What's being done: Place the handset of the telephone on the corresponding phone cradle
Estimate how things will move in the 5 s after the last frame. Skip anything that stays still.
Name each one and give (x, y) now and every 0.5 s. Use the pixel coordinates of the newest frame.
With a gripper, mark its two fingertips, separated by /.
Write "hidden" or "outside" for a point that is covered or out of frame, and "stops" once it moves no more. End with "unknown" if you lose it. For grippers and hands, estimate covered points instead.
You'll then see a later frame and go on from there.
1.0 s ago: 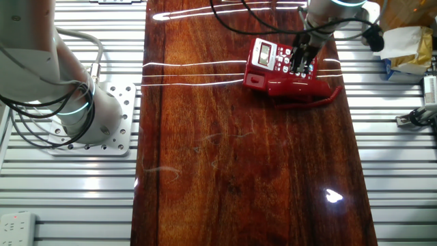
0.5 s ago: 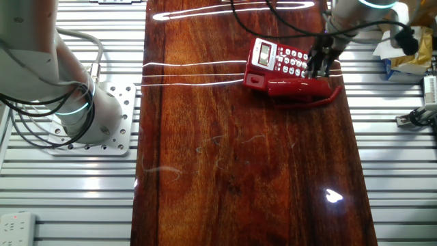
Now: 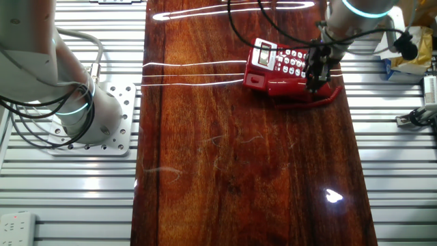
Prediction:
red telephone handset: (299, 88) (299, 88) (299, 88) (300, 88) (299, 86) (291, 85) (287, 85) (285, 85) (284, 85) (281, 84) (280, 83)
gripper: (305, 76)/(306, 85) (299, 75)/(301, 96) (299, 72)/(302, 99) (298, 79)/(300, 95) (299, 78)/(299, 92) (291, 78)/(290, 92) (287, 77)/(285, 91) (285, 74)/(283, 88) (284, 75)/(281, 89) (280, 74)/(278, 87) (279, 73)/(277, 86)

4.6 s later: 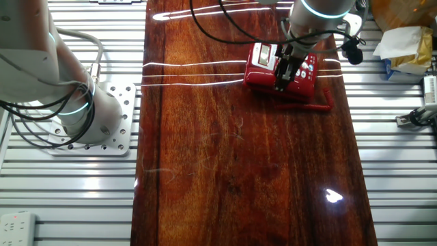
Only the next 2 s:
gripper: (280, 74)/(277, 87) (280, 73)/(277, 87) (280, 69)/(277, 88) (283, 60)/(280, 91) (284, 82)/(286, 110)

